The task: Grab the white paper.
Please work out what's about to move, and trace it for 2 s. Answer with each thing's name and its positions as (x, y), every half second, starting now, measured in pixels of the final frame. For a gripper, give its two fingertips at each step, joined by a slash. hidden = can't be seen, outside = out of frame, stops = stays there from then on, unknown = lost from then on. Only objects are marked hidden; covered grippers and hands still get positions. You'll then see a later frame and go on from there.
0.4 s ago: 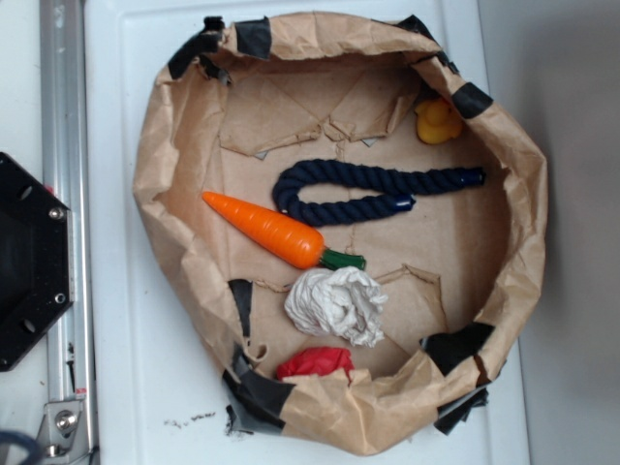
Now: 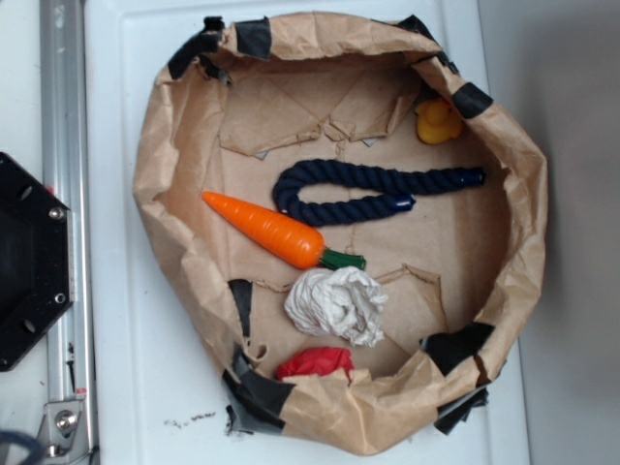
black robot gripper: outside (232, 223)/(325, 271) (349, 199)/(426, 242) (333, 235)/(401, 275) (316, 271)/(376, 308)

